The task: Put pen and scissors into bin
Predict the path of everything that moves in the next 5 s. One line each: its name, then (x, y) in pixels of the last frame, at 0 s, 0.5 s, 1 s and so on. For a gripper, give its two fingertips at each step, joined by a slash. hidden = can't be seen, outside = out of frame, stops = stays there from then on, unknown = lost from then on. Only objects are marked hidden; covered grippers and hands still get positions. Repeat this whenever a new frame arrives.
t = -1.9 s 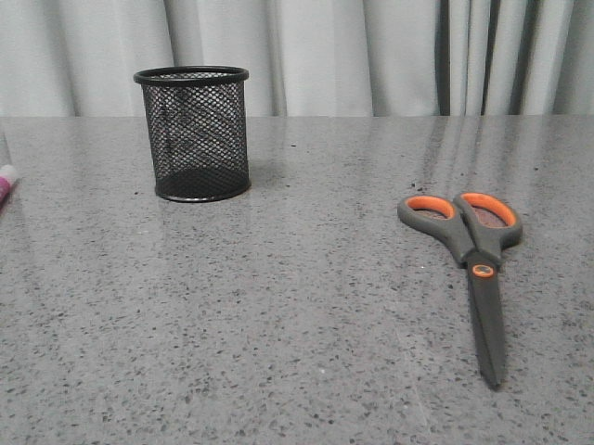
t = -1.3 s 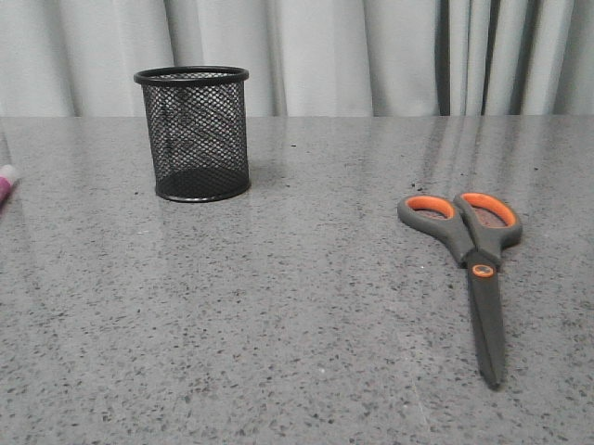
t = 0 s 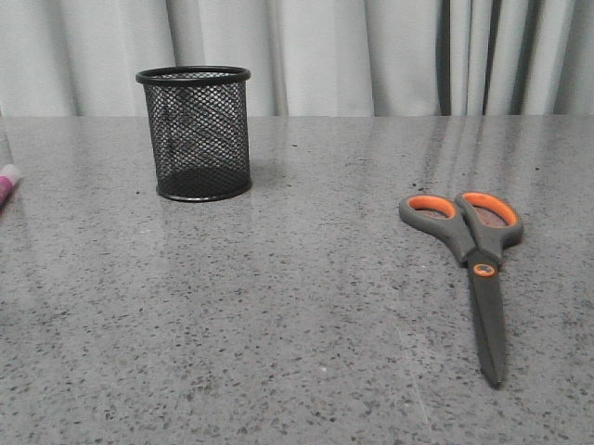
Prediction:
pink pen: (4, 184) (4, 184) (5, 186) (11, 194) (40, 83) (146, 15) (197, 67) (190, 114) (200, 116) (196, 117) (192, 117)
robot's left gripper: outside outside/(14, 137) (46, 202)/(79, 192) (72, 214)/(103, 204) (108, 146)/(117, 143) outside (274, 19)/(282, 16) outside outside stops
robot's right gripper: outside outside outside outside outside outside outside outside outside (525, 77)/(573, 81) (442, 202)/(530, 208)

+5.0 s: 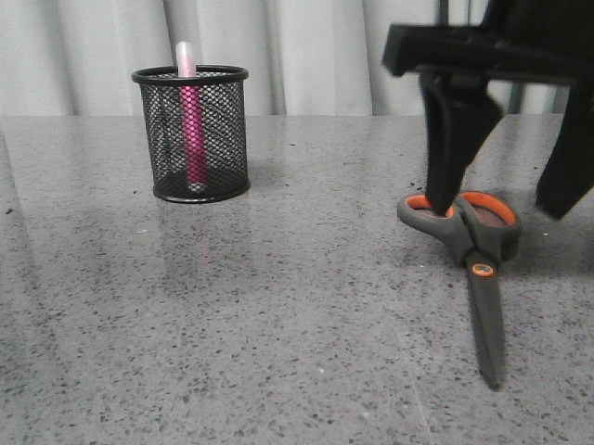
pink pen: (192, 117) (192, 117) (192, 117) (192, 117) (197, 116) (206, 116) (214, 115) stops
grey and orange scissors: (473, 254) (471, 252) (463, 241) hidden hidden hidden (170, 61) stops
robot's right gripper: (442, 202)/(530, 208) (428, 256)/(501, 262) (434, 230)/(469, 232) outside outside (160, 52)/(184, 51) outside outside outside stops

